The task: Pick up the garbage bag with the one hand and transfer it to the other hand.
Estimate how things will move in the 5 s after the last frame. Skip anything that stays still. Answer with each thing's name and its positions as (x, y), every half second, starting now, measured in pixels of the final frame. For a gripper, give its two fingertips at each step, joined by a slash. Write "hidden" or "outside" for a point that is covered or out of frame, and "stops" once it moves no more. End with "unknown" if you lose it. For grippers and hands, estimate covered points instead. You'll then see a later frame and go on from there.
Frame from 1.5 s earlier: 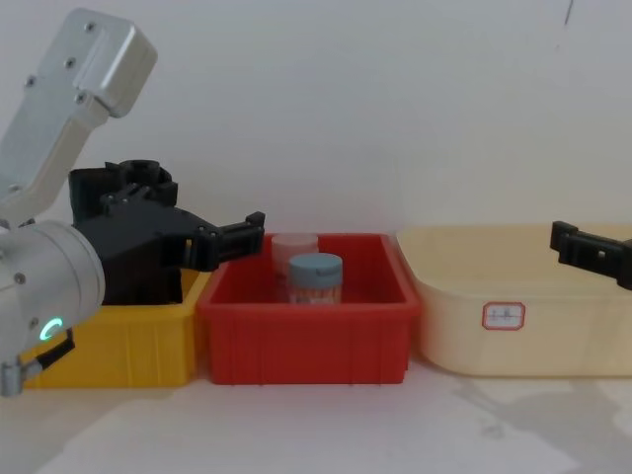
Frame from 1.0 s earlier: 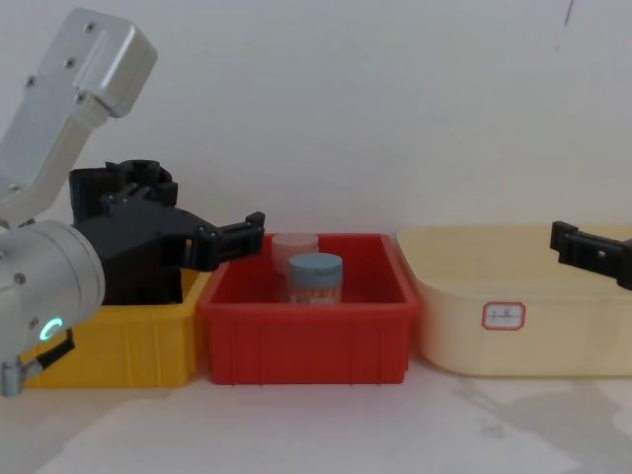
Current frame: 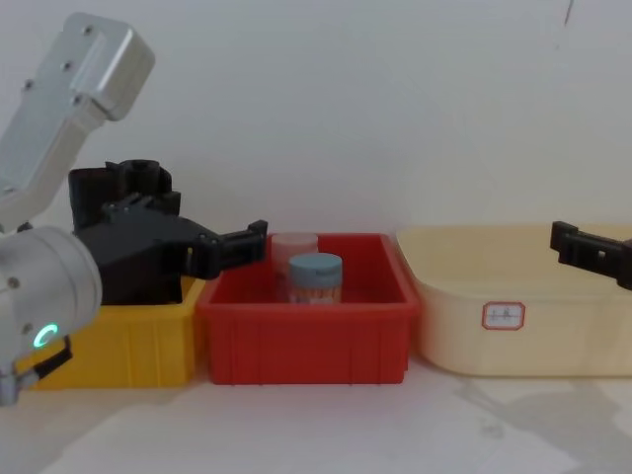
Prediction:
black garbage bag roll: (106, 259) (106, 259) (106, 259) (106, 259) (106, 259) (106, 259) (104, 256) (103, 252) (96, 195) (131, 136) (209, 128)
robot's left gripper: (187, 197)/(269, 228) (118, 226)/(205, 247) (97, 216)/(179, 233) (85, 212)/(165, 227) (68, 233)/(148, 246) (68, 233)/(144, 246) (89, 228)/(152, 240) (101, 228)/(140, 236) (95, 171)/(131, 181) (126, 102)/(162, 112) (209, 100)/(242, 105)
robot's right gripper: (554, 225)/outside (554, 225)/outside (554, 225)/outside (554, 225)/outside (554, 225)/outside (554, 225)/outside (554, 225)/outside (551, 220)/outside (516, 173)/(598, 161) (466, 161)/(533, 143) (442, 172)/(501, 150)

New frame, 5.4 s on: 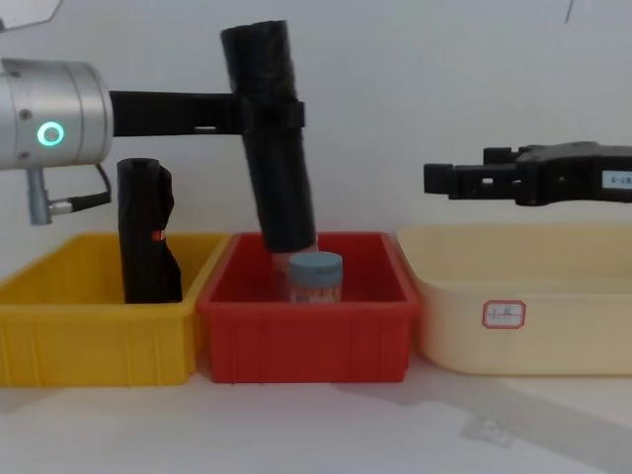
black garbage bag roll: (273, 136) (330, 131) (366, 132) (389, 140) (397, 146) (396, 145) (405, 136) (432, 122) (459, 148) (484, 223) (495, 253)
robot's left gripper: (272, 109)/(302, 111) (339, 104)/(367, 103) (374, 104)/(401, 102) (396, 113)/(424, 111) (406, 120)/(434, 117) (408, 122)/(439, 119) (393, 123)/(450, 118) (350, 102)/(412, 90) (273, 59)/(338, 39) (197, 66)/(268, 52) (158, 74)/(232, 65)
robot's right gripper: (423, 170)/(480, 151) (397, 188)/(452, 168) (385, 196)/(442, 177) (368, 197)/(428, 185) (343, 181)/(398, 181) (343, 174)/(378, 176) (354, 165)/(388, 167) (382, 150)/(415, 151) (424, 143)/(457, 142) (454, 144)/(509, 140) (463, 144)/(527, 139)

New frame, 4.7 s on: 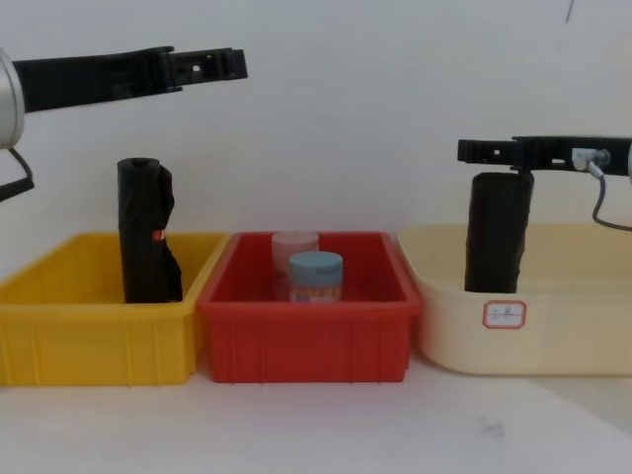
robot's left gripper: (176, 71)/(249, 60) (151, 75)/(226, 67) (144, 76)/(220, 69) stops
robot's right gripper: (458, 144)/(521, 140) (466, 144)/(529, 140) (442, 114)/(504, 111) (383, 106)/(442, 98) (304, 186)/(359, 157) (258, 214)/(315, 184) (248, 193)/(305, 170) (249, 215)/(301, 177) (251, 246)/(298, 200) (254, 229)/(305, 197) (258, 232)/(311, 206)

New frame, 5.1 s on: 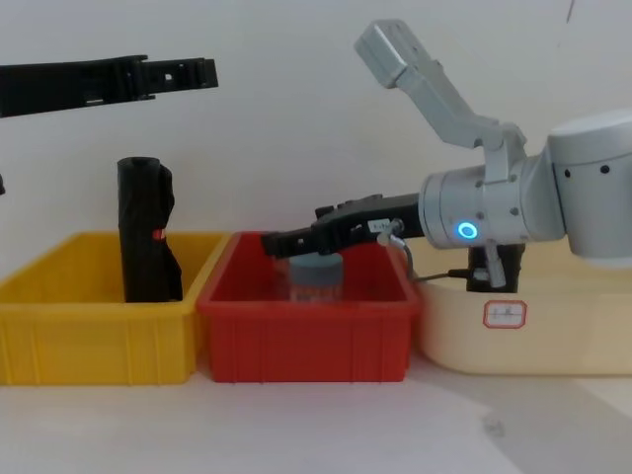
toothpick jar with blue lid: (315, 300) (315, 300) (315, 300) (323, 297) (331, 294) (329, 295) (327, 270) (324, 227) (322, 184) (394, 98) (450, 189)
robot's right gripper: (259, 239)/(311, 212) (262, 255)/(312, 226) (263, 253)/(314, 223) (277, 275)/(325, 239) (300, 271)/(347, 236) (302, 285)/(346, 249) (290, 296)/(326, 268) (289, 286)/(320, 263) (298, 172)/(332, 157) (375, 65)/(409, 54) (433, 73)/(467, 58)

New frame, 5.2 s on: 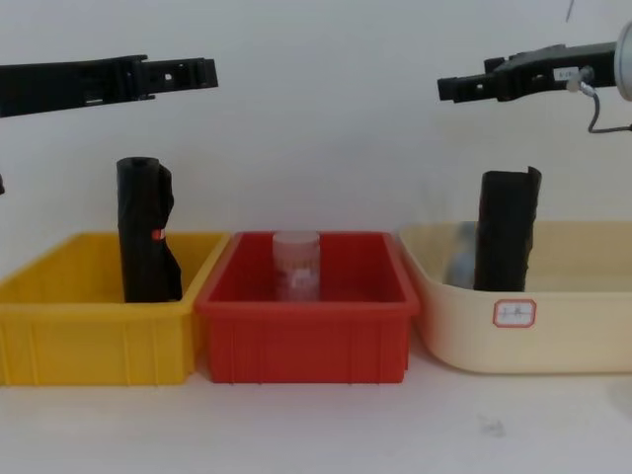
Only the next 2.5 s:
toothpick jar with blue lid: (465, 263) (533, 272) (568, 277) stops
robot's right gripper: (437, 84)/(479, 64) (443, 95)/(491, 70) (445, 98)/(493, 73) (440, 77)/(491, 54) outside outside

